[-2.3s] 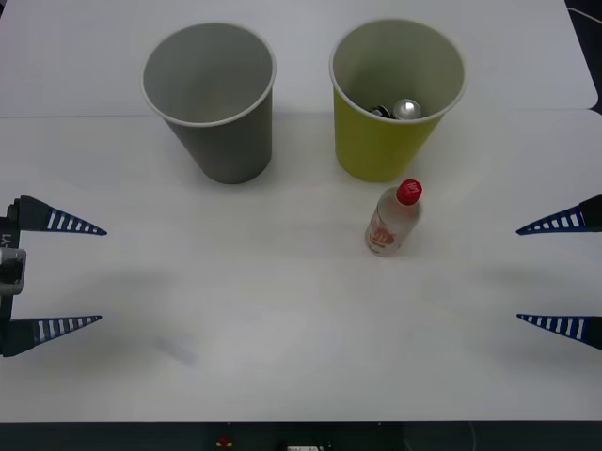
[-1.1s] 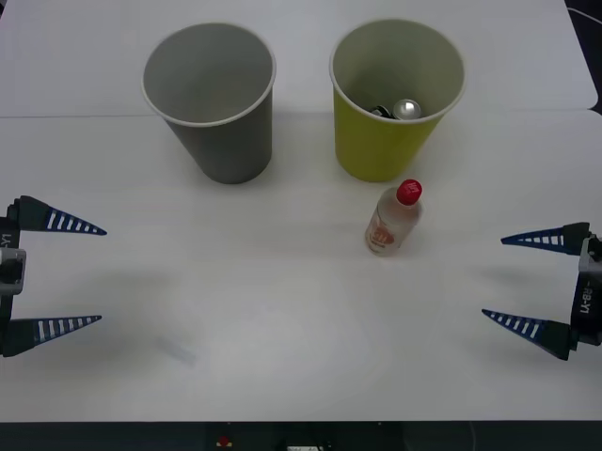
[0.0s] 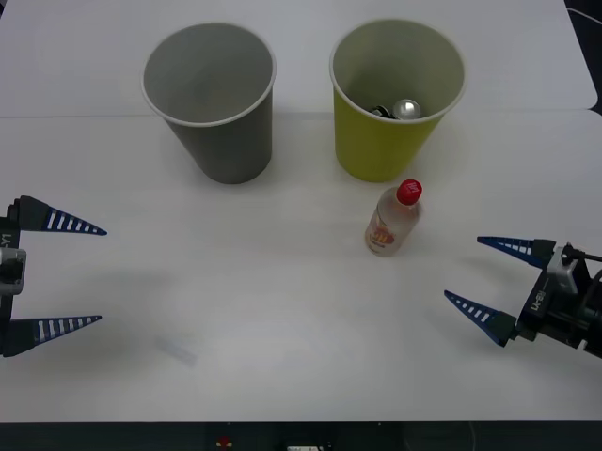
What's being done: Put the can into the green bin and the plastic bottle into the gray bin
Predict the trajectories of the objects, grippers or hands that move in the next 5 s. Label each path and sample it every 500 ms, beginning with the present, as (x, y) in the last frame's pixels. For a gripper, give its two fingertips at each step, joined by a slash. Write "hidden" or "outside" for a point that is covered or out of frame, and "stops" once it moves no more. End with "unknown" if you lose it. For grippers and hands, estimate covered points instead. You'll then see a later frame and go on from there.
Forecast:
plastic bottle with red cap: (393, 220) (393, 220) (393, 220) (393, 220) (393, 220) (384, 216) (386, 223) (411, 235) (440, 241) (455, 246) (429, 202)
robot's right gripper: (448, 290)/(478, 241) (424, 279)/(455, 234) (399, 264)/(430, 221) (367, 243)/(400, 202) (351, 229)/(384, 188) (361, 213)/(370, 202) (363, 219)/(370, 209) (393, 237)/(400, 225) (421, 243)/(428, 230) (436, 247)/(443, 234) (420, 218)/(430, 204)

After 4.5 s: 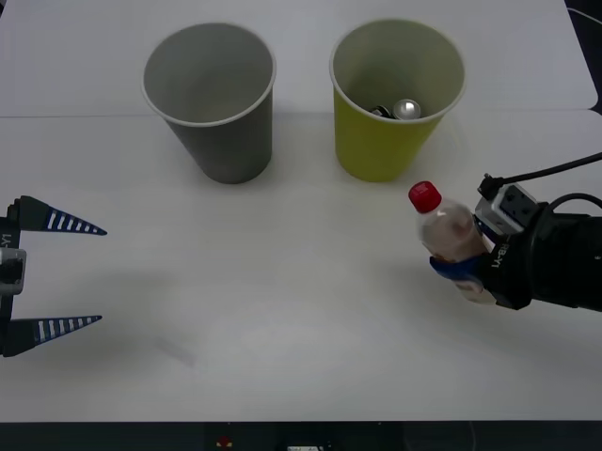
plastic bottle with red cap: (456, 246) (427, 198) (393, 144) (342, 73) (292, 21) (250, 4) (211, 7) (202, 40) (210, 87) (212, 110) (212, 110)
robot's right gripper: (436, 247)/(444, 233) (418, 214)/(427, 200) (367, 145)/(377, 130) (311, 71)/(322, 57) (256, 4)/outside outside outside (170, 5)/outside (151, 18)/outside (149, 13)/outside outside

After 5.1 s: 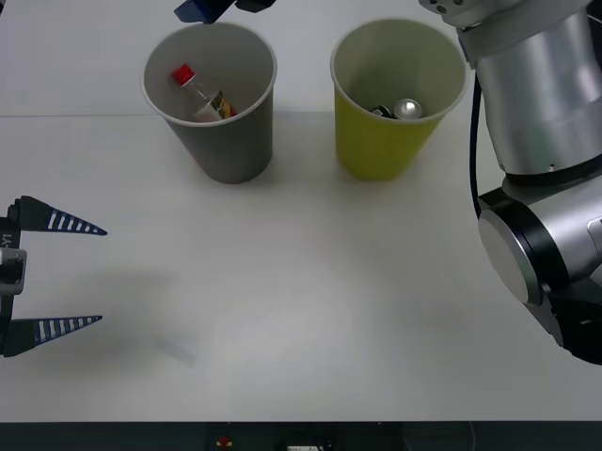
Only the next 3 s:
robot's right gripper: outside (232, 52)/outside (294, 120)/(338, 53) (347, 193)/(381, 122) (386, 240)/(415, 172) (437, 286)/(455, 213) (477, 307)/(483, 231)

